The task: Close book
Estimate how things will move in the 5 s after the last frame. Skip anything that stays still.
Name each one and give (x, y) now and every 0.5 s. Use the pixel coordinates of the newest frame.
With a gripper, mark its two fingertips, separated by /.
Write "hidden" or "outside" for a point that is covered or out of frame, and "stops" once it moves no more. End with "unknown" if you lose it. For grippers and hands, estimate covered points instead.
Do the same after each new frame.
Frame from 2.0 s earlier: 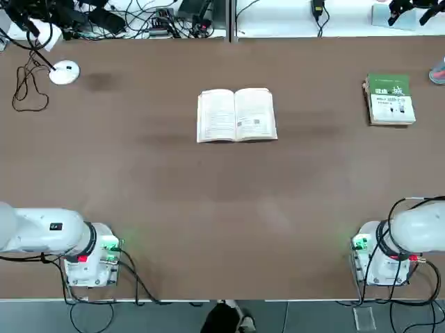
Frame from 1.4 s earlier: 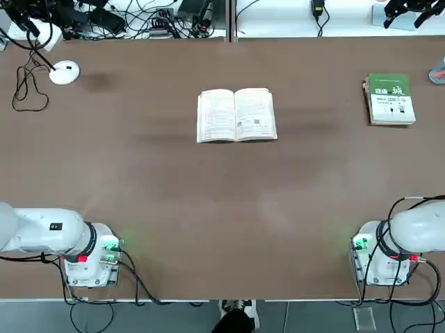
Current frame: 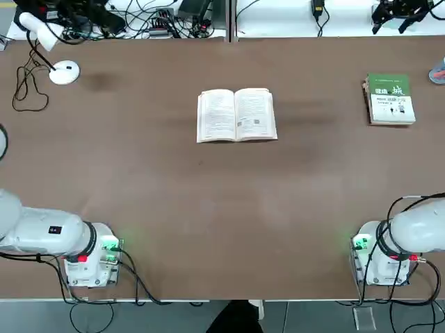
left gripper: (79, 33)/(106, 35) (109, 33)/(134, 41) (134, 36)/(157, 46) (149, 38)/(171, 49) (165, 44)/(185, 55) (172, 49)/(192, 60) (178, 54)/(198, 64) (185, 58)/(203, 69) (190, 62)/(207, 73) (192, 66)/(210, 76) (195, 69)/(212, 79)
right gripper: (374, 33)/(401, 33) (367, 38)/(386, 38) (356, 43)/(361, 45) (337, 47)/(339, 49) (314, 58)/(315, 60) (296, 67)/(297, 69) (289, 75)/(290, 77) (282, 83)/(284, 85) (277, 89)/(278, 91) (274, 94)/(276, 96) (271, 98)/(272, 100)

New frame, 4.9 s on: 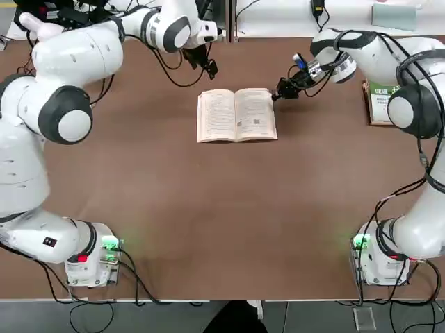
left gripper: (195, 69)/(211, 79) (195, 70)/(212, 80) (196, 71)/(213, 81) (197, 72)/(214, 83) (198, 73)/(214, 84) (198, 74)/(215, 85) (199, 75)/(216, 86) (200, 76)/(217, 87) (202, 78)/(218, 88) (204, 78)/(220, 88) (207, 78)/(223, 88)
right gripper: (272, 98)/(273, 100) (268, 99)/(269, 102) (267, 104)/(269, 106) (268, 106)/(270, 108) (268, 108)/(270, 110) (268, 109)/(270, 111) (268, 110)/(270, 112) stops

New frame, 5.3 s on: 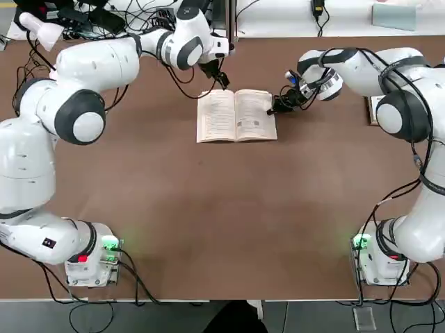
left gripper: (209, 78)/(225, 89) (209, 78)/(224, 89) (213, 82)/(226, 92) (218, 86)/(227, 93) (220, 88)/(227, 94) (221, 91)/(228, 95) (223, 93)/(228, 96) (224, 95)/(228, 98) stops

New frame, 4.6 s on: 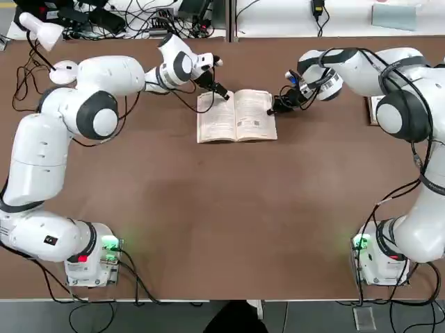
white paperback book: (236, 115) (236, 117) (238, 117) (241, 115) stops
left gripper: (225, 98)/(227, 99) (224, 98)/(227, 99) (225, 99)/(227, 99) (225, 98)/(228, 98) (226, 96)/(229, 96) (225, 93)/(228, 93) (223, 91)/(226, 91) (221, 90)/(226, 89) (218, 90)/(227, 87) (215, 91)/(229, 85) (216, 91)/(232, 84)

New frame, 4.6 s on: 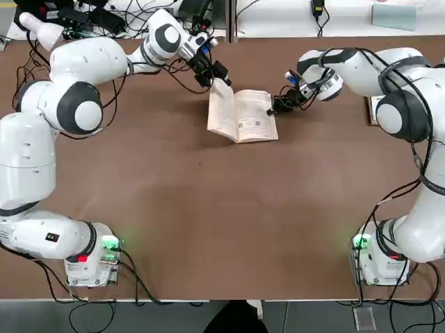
white paperback book: (242, 113) (244, 113) (246, 113) (248, 113) (251, 113) (253, 113) (255, 113) stops
left gripper: (215, 91)/(229, 85) (217, 91)/(233, 84) (219, 91)/(237, 84) (222, 92)/(243, 83) (227, 95)/(247, 86) (232, 98)/(252, 90) (232, 96)/(253, 90) (228, 88)/(249, 85) (223, 79)/(244, 80) (215, 68)/(237, 72) (204, 55)/(226, 62)
right gripper: (268, 112)/(269, 114) (268, 112)/(269, 114) (268, 112)/(269, 114) (268, 112)/(269, 114) (268, 112)/(269, 114) (268, 112)/(269, 114) (270, 111)/(271, 113) (275, 108)/(276, 110) (280, 105)/(281, 107) (289, 97)/(291, 99) (303, 91)/(305, 93)

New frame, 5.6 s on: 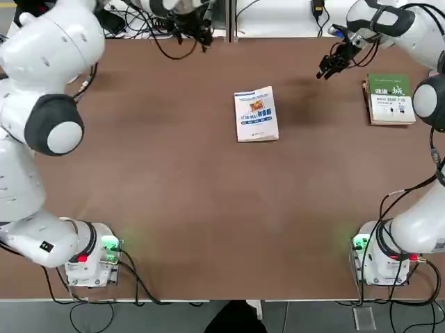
left gripper: (181, 44)/(204, 51) (163, 40)/(187, 48) (144, 34)/(169, 40) (130, 33)/(155, 36) (112, 34)/(139, 36) (93, 33)/(121, 35) (73, 32)/(103, 33) (57, 31)/(88, 31) (45, 29)/(76, 30) (35, 28)/(67, 30) (31, 30)/(64, 33)
right gripper: (318, 78)/(326, 78) (325, 73)/(342, 70) (339, 60)/(357, 53) (349, 43)/(371, 37) (365, 28)/(391, 24) (371, 20)/(400, 18) (368, 17)/(399, 17) (367, 15)/(399, 16) (368, 16)/(399, 16) (368, 15)/(400, 16) (369, 13)/(401, 13)

